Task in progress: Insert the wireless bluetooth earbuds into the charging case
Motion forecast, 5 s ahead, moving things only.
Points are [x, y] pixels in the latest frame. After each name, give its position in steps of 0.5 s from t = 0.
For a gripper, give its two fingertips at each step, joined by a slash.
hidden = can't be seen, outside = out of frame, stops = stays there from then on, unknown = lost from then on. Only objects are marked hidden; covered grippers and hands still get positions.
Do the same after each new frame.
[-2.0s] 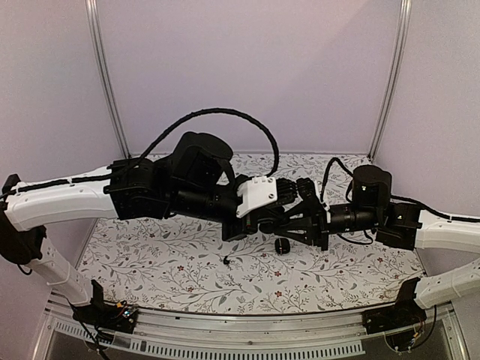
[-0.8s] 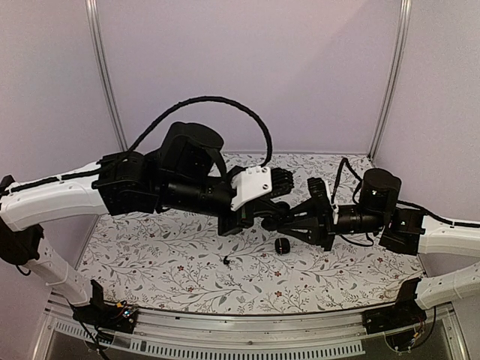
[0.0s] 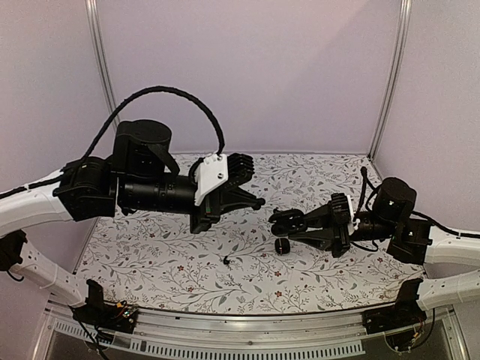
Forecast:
matte black oval charging case: [287, 222] [293, 230] [291, 231] [281, 226] [283, 224] [280, 223] [276, 223] [275, 223] [275, 222] [276, 220] [277, 217]
robot's left gripper: [255, 201]/[255, 201] [249, 199]/[249, 199] [250, 202]/[250, 202] [275, 215]/[275, 215] [288, 234]/[288, 234] [283, 226]/[283, 226] [280, 217]/[280, 217] [280, 217]/[280, 217] [281, 218]/[281, 219] [284, 219]/[284, 219] [285, 213]/[285, 217]
robot's right gripper: [289, 236]/[288, 225] [295, 244]/[293, 231] [293, 244]/[291, 232] [283, 238]/[281, 227] [280, 236]/[278, 225] [279, 235]/[278, 224] [278, 236]/[276, 225] [277, 234]/[276, 224] [278, 234]/[277, 224] [279, 233]/[278, 222] [281, 230]/[280, 219]

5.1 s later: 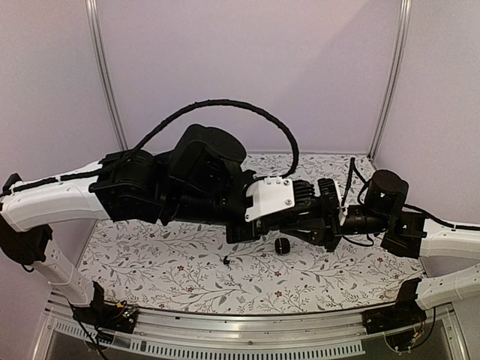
matte black oval charging case: [277, 217] [278, 216] [278, 217] [279, 222] [281, 223] [286, 201] [297, 190] [301, 201] [300, 205] [299, 209] [299, 209]
robot's left gripper: [284, 210]/[284, 215] [278, 200]/[279, 209] [248, 156]/[252, 167] [271, 188]/[273, 197] [280, 206]/[281, 214] [241, 163]/[251, 194] [214, 159]/[235, 183] [208, 160]/[230, 184] [196, 159]/[221, 181] [183, 152]/[210, 169] [179, 157]/[205, 174]
robot's right gripper: [281, 229]/[280, 218] [280, 227]/[280, 217] [282, 232]/[280, 221] [282, 235]/[279, 224] [284, 230]/[281, 220] [277, 204]/[277, 198] [299, 192]/[302, 193] [300, 203]/[303, 204] [300, 207]/[310, 209] [315, 192]/[332, 195] [315, 176]/[332, 174]

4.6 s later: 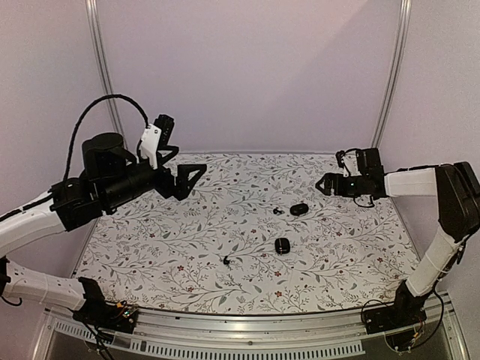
glossy black gold-trimmed charging case: [282, 246] [282, 246] [282, 246] [282, 246] [282, 246] [282, 243] [282, 241] [283, 239] [277, 227] [260, 224] [253, 222]
robot's left gripper: [178, 150]/[205, 167] [181, 160]/[207, 178] [191, 174]/[213, 195] [194, 177]/[213, 198] [194, 177]/[213, 198] [194, 177]/[214, 198] [193, 177]/[214, 197] [192, 172]/[214, 190] [193, 179]/[213, 189] [222, 200]/[233, 205] [238, 208]/[245, 212]
robot's right gripper: [317, 184]/[337, 187] [302, 191]/[319, 184] [287, 235]/[300, 218] [285, 250]/[295, 231] [283, 258]/[290, 237] [280, 251]/[284, 233] [279, 249]/[284, 232] [279, 248]/[284, 234] [276, 234]/[281, 219] [253, 235]/[256, 215] [248, 230]/[252, 209]

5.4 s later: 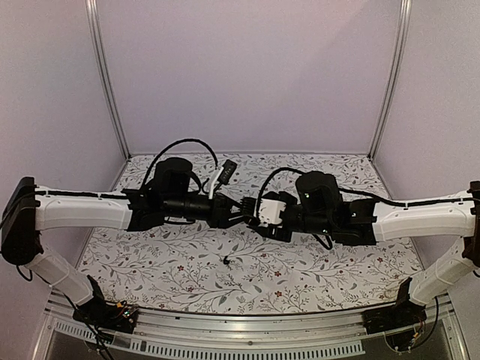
glossy black gold-trimmed charging case: [253, 218] [253, 216] [251, 213] [248, 224] [248, 229] [250, 230] [251, 231] [250, 231] [250, 230] [254, 233] [266, 230]
robot's left gripper: [248, 211]/[253, 215] [251, 210]/[254, 212] [245, 204]/[248, 207] [238, 215]/[238, 223] [243, 226]/[243, 234] [245, 227]/[245, 234] [246, 227]/[246, 235] [243, 215]/[245, 237] [243, 212]/[245, 233] [237, 202]/[241, 222] [200, 197]/[210, 206]
robot's right gripper: [248, 225]/[253, 203] [249, 223]/[256, 197] [253, 231]/[265, 191] [262, 235]/[266, 196] [256, 245]/[254, 219] [252, 243]/[251, 226] [251, 238]/[251, 231] [252, 239]/[251, 231] [254, 238]/[254, 230] [263, 245]/[262, 237] [274, 241]/[272, 233]

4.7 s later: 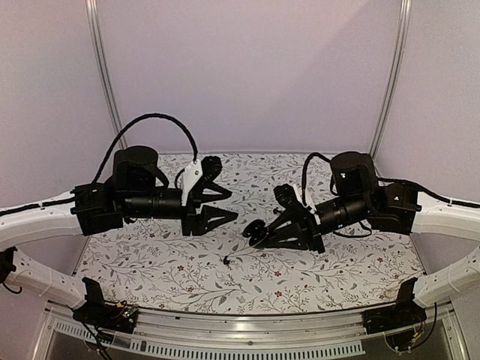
glossy black gold-trimmed charging case: [256, 233] [271, 229] [277, 221] [281, 219] [282, 225] [283, 230] [288, 227] stops
robot's left gripper: [230, 194]/[236, 215] [198, 217]/[208, 224] [220, 216]/[232, 222] [225, 227]/[234, 232] [209, 237]/[220, 241] [206, 252]/[218, 257] [216, 261]/[227, 266] [225, 258]/[234, 263] [218, 260]/[227, 265] [219, 260]/[228, 265] [210, 250]/[219, 254]
robot's right gripper: [265, 244]/[263, 235] [278, 240]/[276, 231] [285, 232]/[285, 224] [287, 232]/[287, 225] [287, 239]/[287, 231] [288, 241]/[288, 234] [294, 237]/[295, 230] stops

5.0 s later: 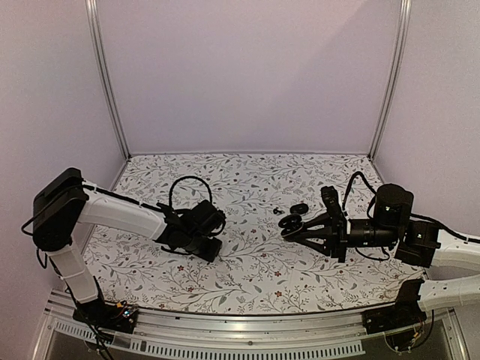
glossy black gold-trimmed charging case: [291, 227] [290, 228] [290, 229] [290, 229] [291, 228] [292, 227] [291, 228] [290, 229] [294, 232] [304, 234] [312, 236]
black earbud with stem: hidden [209, 247] [209, 247] [209, 247] [212, 248] [215, 249] stops
robot's left gripper: [208, 248]/[217, 252] [202, 226]/[217, 236] [186, 225]/[200, 241] [190, 232]/[201, 249] [206, 230]/[216, 244] [204, 222]/[213, 229] [206, 239]/[212, 244] [208, 242]/[214, 247] [204, 242]/[211, 247] [206, 237]/[213, 243] [205, 226]/[212, 232]
robot's right gripper: [295, 237]/[296, 230] [295, 238]/[296, 231] [295, 239]/[296, 232] [295, 239]/[296, 232] [295, 238]/[296, 231] [296, 237]/[297, 230] [296, 237]/[297, 230] [294, 238]/[295, 232] [297, 241]/[298, 234] [309, 248]/[307, 237] [316, 245]/[314, 232]

